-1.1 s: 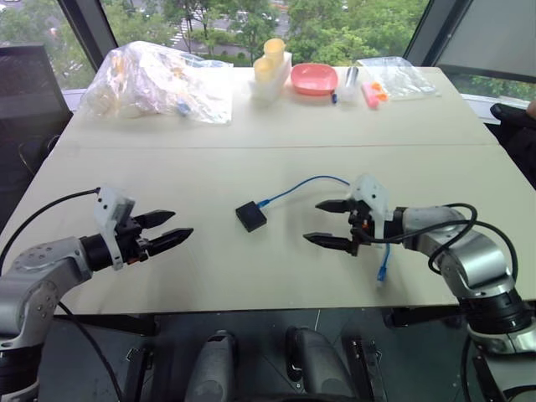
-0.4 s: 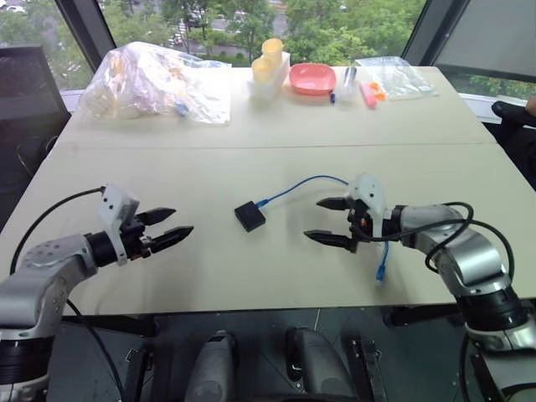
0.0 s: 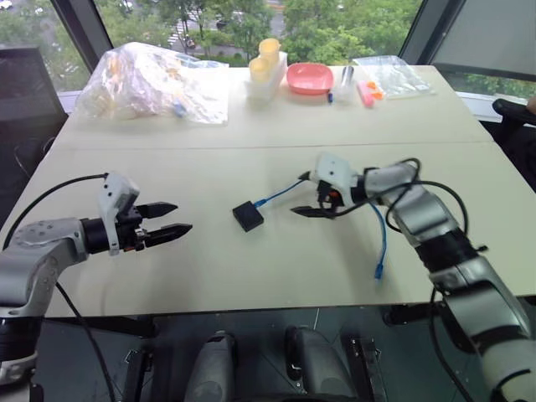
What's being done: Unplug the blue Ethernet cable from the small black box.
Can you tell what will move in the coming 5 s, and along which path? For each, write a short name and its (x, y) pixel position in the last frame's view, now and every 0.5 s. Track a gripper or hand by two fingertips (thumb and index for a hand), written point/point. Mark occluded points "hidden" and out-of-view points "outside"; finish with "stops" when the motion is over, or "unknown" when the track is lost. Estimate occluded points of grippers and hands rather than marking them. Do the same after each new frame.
small black box: (248, 216) (246, 217) (242, 218) (236, 220) (230, 203) (233, 133) (226, 129) (225, 129) (246, 133) (280, 136) (280, 140)
blue Ethernet cable: (339, 203) (337, 203) (334, 203) (329, 202) (327, 192) (326, 164) (321, 161) (320, 159) (334, 161) (360, 163) (366, 164)
left gripper: (178, 207)/(193, 226) (182, 212)/(199, 231) (179, 219)/(199, 238) (173, 221)/(194, 239) (177, 213)/(197, 227) (197, 157)/(210, 163) (214, 135)/(222, 140) (229, 125)/(233, 129) (251, 131)/(254, 134) (287, 132)/(289, 136) (288, 136)/(291, 139)
right gripper: (297, 178)/(290, 209) (265, 182)/(269, 208) (248, 191)/(258, 209) (245, 199)/(251, 209) (244, 190)/(247, 195) (255, 117)/(256, 123) (250, 113)/(250, 121) (256, 117)/(251, 128) (297, 138)/(275, 152) (321, 151)/(304, 154) (313, 143)/(301, 146)
human hand: outside outside outside outside outside outside outside outside (528, 158)/(519, 160) (525, 170)/(510, 170) (525, 171)/(511, 171)

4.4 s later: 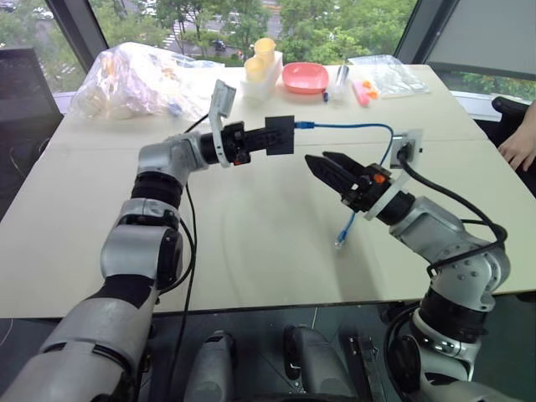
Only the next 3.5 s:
small black box: (280, 135) (280, 139) (280, 143) (280, 147) (265, 143) (267, 151) (281, 162) (277, 178)
blue Ethernet cable: (358, 162) (364, 164) (370, 165) (375, 166) (386, 169) (398, 186) (385, 198) (386, 198)
left gripper: (286, 131)/(289, 135) (288, 135)/(291, 138) (289, 139)/(293, 142) (291, 142)/(294, 145) (272, 142)/(276, 145) (273, 148)/(276, 155) (283, 156)/(290, 165) (280, 156)/(298, 170)
right gripper: (322, 152)/(305, 156) (314, 145)/(302, 148) (306, 137)/(299, 140) (300, 131)/(296, 133) (328, 126)/(325, 130) (333, 145)/(330, 149) (324, 170)/(318, 173) (313, 181)/(307, 183)

